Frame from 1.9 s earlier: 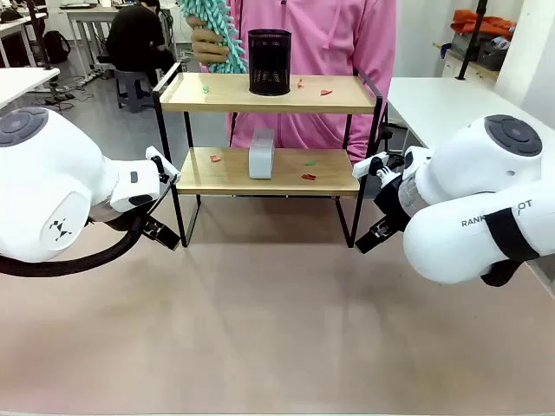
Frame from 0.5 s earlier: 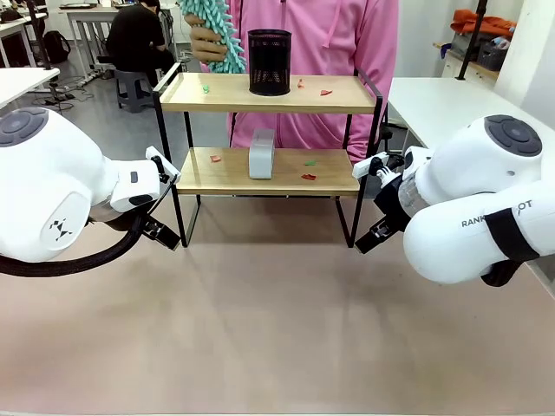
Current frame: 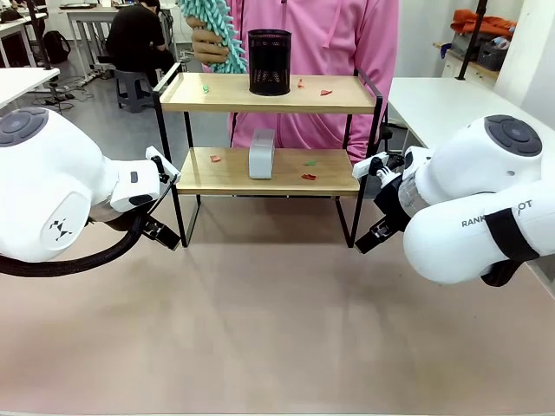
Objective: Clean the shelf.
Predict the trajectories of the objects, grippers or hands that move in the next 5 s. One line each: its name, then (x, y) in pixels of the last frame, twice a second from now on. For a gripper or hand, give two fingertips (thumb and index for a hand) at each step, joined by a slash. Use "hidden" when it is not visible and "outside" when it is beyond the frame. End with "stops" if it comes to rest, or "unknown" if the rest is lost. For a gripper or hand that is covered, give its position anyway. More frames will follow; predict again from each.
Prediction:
turquoise microfiber duster: (211, 24) (210, 24) (206, 23) (192, 24) (139, 34) (120, 50) (110, 69) (99, 87) stops
hand on the left: (217, 22)/(206, 23) (217, 23)/(206, 25) (213, 23)/(202, 26) (203, 25)/(193, 29) (167, 29)/(158, 42) (151, 40)/(143, 57) (141, 53)/(132, 71) (130, 66)/(122, 86) stops
robot's left gripper: (176, 250)/(147, 230) (162, 216)/(138, 208) outside outside outside outside outside outside outside (0, 50)/(21, 108) (42, 64)/(53, 120)
robot's right gripper: (387, 231)/(358, 251) (419, 223)/(391, 221) outside outside outside stops

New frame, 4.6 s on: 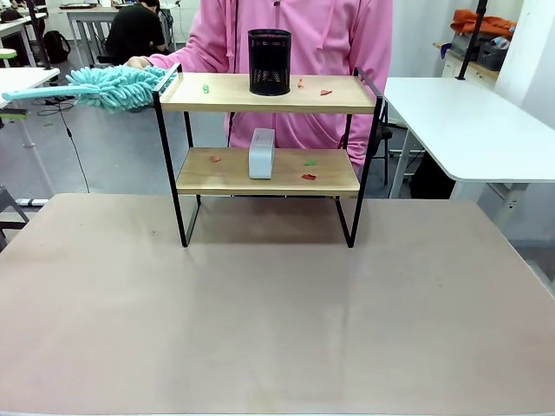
turquoise microfiber duster: (97, 88) (97, 88) (96, 88) (95, 88) (94, 86) (76, 70) (41, 38) (7, 5) (7, 5) (14, 16) (37, 18)
black mesh pen holder: (270, 62) (270, 62) (270, 62) (270, 62) (270, 62) (270, 62) (270, 62) (270, 62) (270, 62) (267, 38) (270, 41)
hand on the left: (127, 66)/(120, 87) (127, 65)/(120, 87) (126, 65)/(120, 87) (126, 64)/(120, 87) (128, 106)/(133, 129) (166, 154)/(170, 169) (189, 149)/(188, 161) (212, 144)/(206, 154) (248, 35)/(228, 10) (292, 34)/(245, 23) (286, 33)/(255, 27)
robot's left gripper: (11, 56)/(29, 113) (44, 65)/(55, 121) (58, 92)/(59, 97) (58, 92)/(59, 97) (57, 91)/(59, 98) (6, 67)/(10, 75) outside outside outside outside outside

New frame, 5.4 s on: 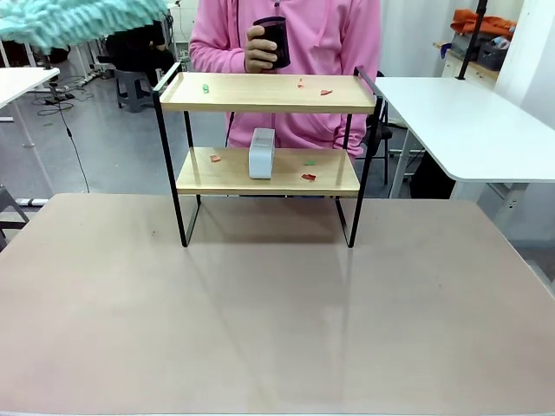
turquoise microfiber duster: (56, 19) (82, 28) (108, 38) (134, 47) (154, 58) (175, 70) (192, 73) (230, 76) (255, 82) (250, 95) (226, 118)
black mesh pen holder: (271, 43) (282, 42) (293, 42) (304, 41) (316, 44) stops
green paper scrap: (206, 88) (206, 88) (206, 88) (206, 88) (206, 88) hidden hidden hidden hidden hidden (219, 286)
orange paper scrap: (301, 84) (301, 84) (301, 84) (301, 84) (301, 84) (301, 84) (301, 84) (304, 85) (318, 89) hidden (325, 307)
red paper scrap: (326, 92) (326, 92) (326, 92) (326, 92) (326, 92) (326, 92) (326, 92) (326, 92) (328, 93) hidden (325, 250)
hand on the left: (281, 32)/(264, 30) (291, 31)/(276, 29) (302, 30)/(289, 29) (312, 29)/(302, 28) (325, 34)/(314, 33) (332, 33)/(321, 31) (334, 34)/(324, 32) (331, 35)/(321, 33) stops
robot's left gripper: outside (42, 2)/(44, 12) (58, 15)/(57, 23) (101, 66)/(97, 72) (126, 81)/(121, 86) (153, 92)/(147, 96) (165, 101)/(160, 104) (205, 102)/(199, 105) (226, 109)/(220, 111) (194, 122)/(190, 123) (126, 129)/(126, 131)

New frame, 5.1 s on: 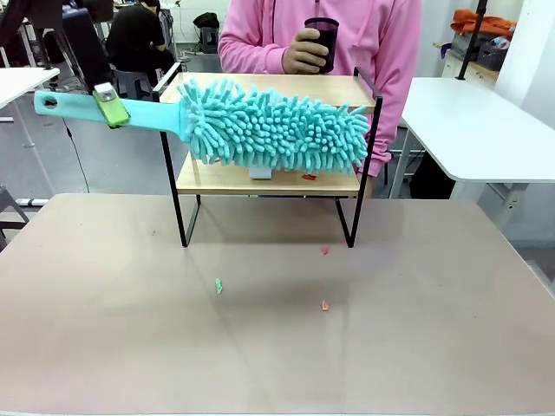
turquoise microfiber duster: (221, 123) (204, 89) (103, 84) (24, 92) (26, 111) (24, 109) (24, 109) (24, 109) (33, 127) (47, 157) (61, 187)
black mesh pen holder: (320, 46) (319, 46) (303, 40) (285, 43) (273, 60) stops
white rectangular box: (261, 154) (261, 154) (261, 154) (261, 154) (261, 154) (261, 154) hidden (277, 14) (280, 14) (284, 14) (288, 14)
hand on the left: (330, 36)/(319, 34) (329, 36)/(319, 35) (316, 27)/(294, 26) (306, 27)/(267, 27) (271, 42)/(248, 40) (285, 122)/(247, 140) (275, 105)/(254, 116) (277, 58)/(260, 55) (284, 33)/(264, 22) (288, 36)/(268, 24) (293, 38)/(271, 25)
robot's left gripper: (120, 124)/(120, 126) (95, 92)/(96, 96) outside outside outside outside outside outside outside outside outside

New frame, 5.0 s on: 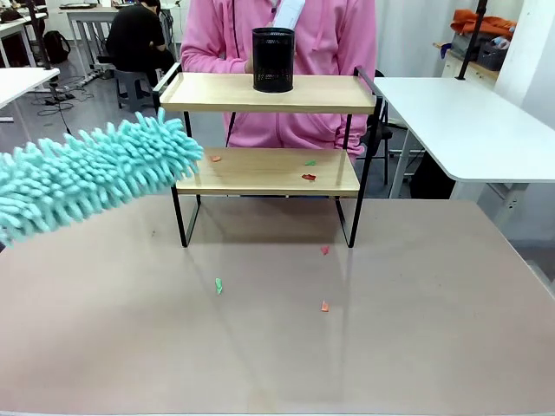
turquoise microfiber duster: (61, 187) (91, 181) (121, 176) (152, 170) (164, 170) (176, 170) (179, 164) (186, 164) (208, 169) (233, 174) (258, 179)
white rectangular box: (288, 14) (303, 14) (319, 14) (334, 15) (333, 16) (333, 16) (329, 18) stops
hand on the left: (293, 38)/(271, 25) (310, 34)/(288, 20) (326, 29)/(305, 15) (343, 24)/(322, 10) (342, 25)/(321, 12) (341, 26)/(321, 13) (334, 29)/(314, 15) stops
robot's left gripper: outside (22, 237)/(22, 242) (101, 216)/(99, 219) (92, 212)/(89, 215) (120, 211)/(116, 214) (153, 209)/(147, 211) (170, 199)/(164, 201) (178, 205)/(173, 207) (189, 203)/(183, 205) (210, 211)/(204, 212) (234, 219)/(228, 219)

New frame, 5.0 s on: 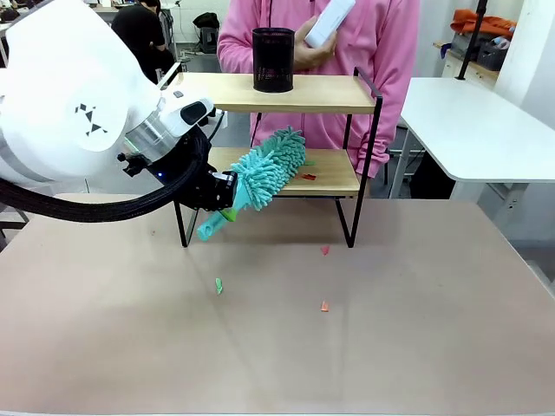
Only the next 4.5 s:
turquoise microfiber duster: (258, 179) (265, 179) (268, 186) (249, 222) (234, 231) (191, 207) (35, 108) (26, 146) (33, 149) (36, 151)
white rectangular box: (330, 21) (331, 22) (332, 22) (333, 21) (332, 22) (332, 23) (331, 23) (330, 23) (320, 38) (292, 99)
green paper scrap: (310, 163) (318, 165) (333, 182) (336, 232) stops
red paper scrap: (309, 177) (315, 178) (328, 193) (343, 252) stops
hand on the left: (336, 32)/(316, 17) (336, 32)/(317, 18) (337, 32)/(318, 17) (338, 33)/(319, 17) (337, 34)/(319, 18) (337, 34)/(319, 19) (337, 35)/(318, 20) (336, 35)/(317, 20) (324, 52)/(304, 40) (293, 98)/(278, 101)
robot's left gripper: (234, 219)/(228, 219) (239, 219)/(234, 219) (234, 216)/(229, 215) (193, 242)/(190, 240) (165, 252)/(162, 249) (96, 241)/(96, 240) outside outside outside outside

